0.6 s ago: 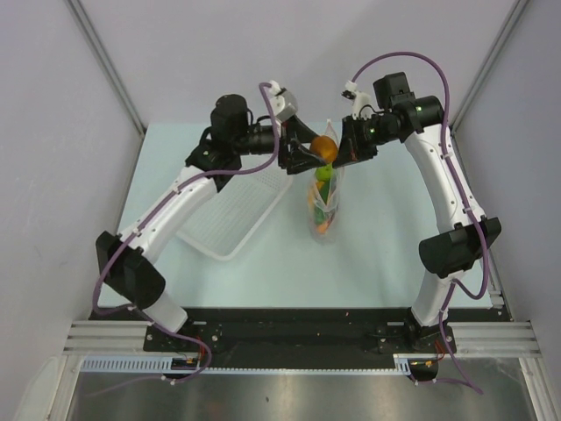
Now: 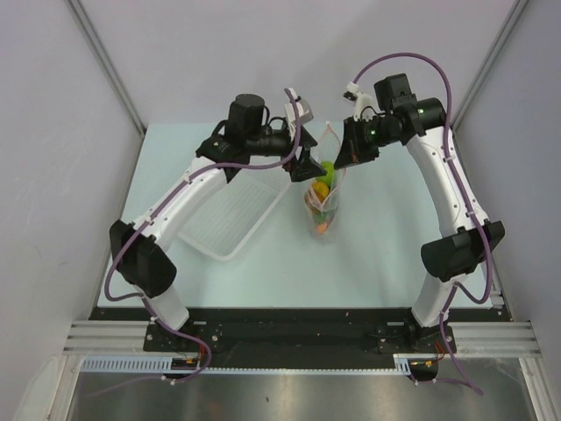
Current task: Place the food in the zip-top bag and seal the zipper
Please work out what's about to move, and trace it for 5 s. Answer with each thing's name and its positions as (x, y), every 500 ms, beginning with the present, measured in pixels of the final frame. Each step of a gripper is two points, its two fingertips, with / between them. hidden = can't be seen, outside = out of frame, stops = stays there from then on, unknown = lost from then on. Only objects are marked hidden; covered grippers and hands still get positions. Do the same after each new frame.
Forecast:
clear zip-top bag: (324, 189) (321, 190) (319, 192) (318, 197) (317, 204) (317, 212) (317, 217) (318, 216) (319, 216) (324, 218) (325, 217)
orange-brown round fruit: (315, 195) (311, 190) (309, 191) (307, 200) (301, 208) (297, 215) (295, 220) (295, 219) (295, 218) (299, 214) (301, 211)
green round fruit: (325, 172) (326, 175) (327, 178) (330, 183) (340, 195) (344, 207) (345, 213) (345, 212) (345, 211) (350, 223) (351, 223)
yellow fruit: (320, 190) (317, 188) (315, 190) (315, 199) (317, 206) (317, 213) (317, 218) (317, 217) (317, 217) (322, 221) (324, 219)
green cucumber: (323, 209) (319, 206) (316, 208) (316, 217) (315, 224) (314, 229) stops
robot's left gripper: (317, 145)/(326, 171) (309, 128)/(330, 134) (319, 147)/(340, 148) (326, 154)/(334, 157) (331, 172)/(331, 172) (332, 196)/(332, 196) (332, 199)/(332, 199) (335, 197)/(335, 197) (329, 189)/(327, 209) (343, 168)/(342, 187) (344, 185)/(344, 188)
robot's right gripper: (336, 167)/(336, 167) (331, 169)/(331, 169) (316, 171)/(316, 171) (315, 168)/(336, 161) (346, 176)/(366, 157) (342, 184)/(346, 174) (346, 204)/(350, 183) (340, 201)/(341, 193) (340, 193)/(340, 193) (340, 188)/(340, 188) (342, 187)/(342, 187)

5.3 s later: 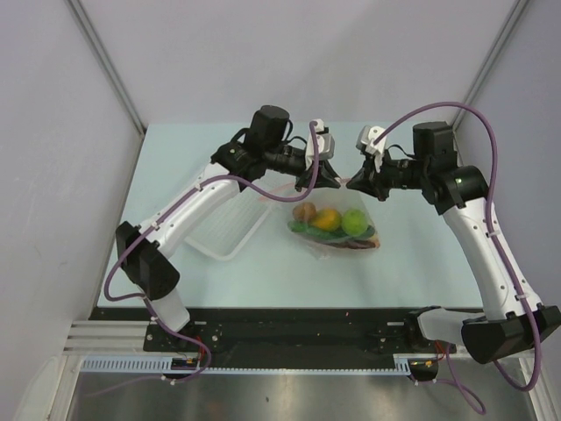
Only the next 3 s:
clear zip-top bag: (329, 217) (344, 211) (353, 194) (356, 180) (346, 198) (340, 213) (339, 218)
orange-brown round fruit: (304, 211) (319, 209) (329, 189) (335, 173) (333, 210) (331, 225) (330, 227)
green round fruit: (354, 222) (369, 214) (376, 200) (377, 189) (368, 201) (364, 210) (364, 213)
yellow fruit: (327, 219) (341, 214) (349, 198) (350, 182) (339, 198) (335, 205) (334, 206)
green cucumber: (316, 232) (331, 228) (338, 209) (340, 188) (341, 190) (339, 195) (337, 196)
robot's left gripper: (340, 182)/(340, 184) (324, 188)/(324, 189) (293, 185)/(294, 186) (311, 132)/(311, 134) (309, 183)/(309, 185) (298, 233)/(297, 251) (271, 158)/(283, 179)
robot's right gripper: (347, 184)/(347, 184) (366, 177)/(366, 177) (393, 168)/(393, 168) (407, 137)/(407, 137) (380, 197)/(380, 197) (378, 256)/(385, 234) (375, 207)/(396, 186)

